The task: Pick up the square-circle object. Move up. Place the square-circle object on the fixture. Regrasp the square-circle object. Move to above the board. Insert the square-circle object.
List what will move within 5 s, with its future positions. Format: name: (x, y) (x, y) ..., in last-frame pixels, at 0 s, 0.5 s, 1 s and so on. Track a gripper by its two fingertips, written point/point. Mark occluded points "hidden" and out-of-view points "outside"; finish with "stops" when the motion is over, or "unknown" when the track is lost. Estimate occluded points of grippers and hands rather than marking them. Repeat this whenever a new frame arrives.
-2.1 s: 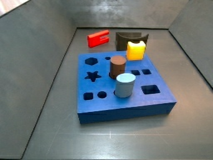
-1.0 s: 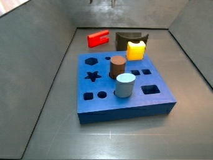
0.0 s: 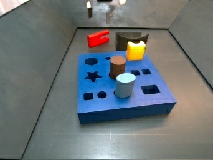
red square-circle peg: (98, 39) (98, 39) (99, 40) (99, 39) (99, 35) (98, 30) (98, 21) (97, 8) (100, 5) (110, 9) (120, 10)
gripper: (108, 24)/(92, 19) (107, 38)/(92, 32) (103, 45)/(96, 42) (102, 46)/(95, 43) (102, 46)/(95, 43) (101, 36)/(94, 34) (101, 26)/(94, 24) (101, 10)/(93, 8) (106, 10)/(97, 8) (116, 14)/(106, 13) (125, 15)/(115, 15)

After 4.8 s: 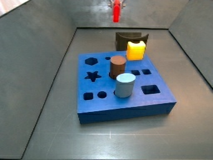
red square-circle peg: (116, 10) (126, 9) (133, 2) (135, 3) (134, 13) (133, 26) (132, 30) stops
gripper: (122, 15)/(112, 15) (132, 13)/(122, 13) (141, 5)/(130, 6) (141, 4)/(131, 5) (139, 14)/(130, 14) (138, 30)/(129, 30) (138, 35)/(129, 35) (145, 31)/(124, 31) (148, 15)/(126, 15) (153, 1)/outside (154, 2)/outside

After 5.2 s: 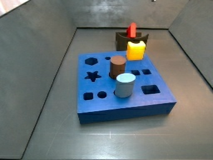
red square-circle peg: (131, 31) (131, 31) (131, 31) (131, 31) (131, 31) (131, 31) (132, 31) (132, 31) (132, 31) (136, 27) (143, 15)
gripper: (153, 2)/outside (152, 2)/outside outside outside outside (146, 5)/(123, 4) (142, 22)/(122, 22) (140, 34)/(121, 34) (141, 35)/(122, 36) (139, 31)/(130, 32) (149, 15)/(138, 15)

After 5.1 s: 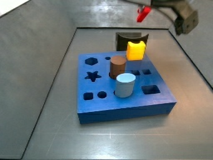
red square-circle peg: (144, 12) (149, 0) hidden hidden hidden hidden (101, 3) (99, 15) (98, 33) (97, 55) (96, 72)
gripper: (150, 11)/(140, 11) outside outside outside outside outside outside (111, 13)/(94, 9) (106, 39)/(92, 33) (100, 64)/(88, 56) (99, 75)/(90, 65)

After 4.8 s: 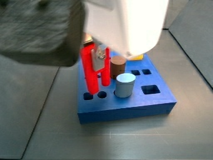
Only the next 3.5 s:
red square-circle peg: (96, 67) (95, 78) (89, 78) (89, 78) (88, 78) (93, 80) (95, 80) (98, 82)
gripper: (102, 70)/(90, 60) (98, 82)/(92, 70) (87, 81)/(85, 69) (86, 79)/(86, 68) (86, 82)/(85, 71) (91, 83)/(90, 72) (93, 84)/(92, 73) (96, 87)/(95, 77)

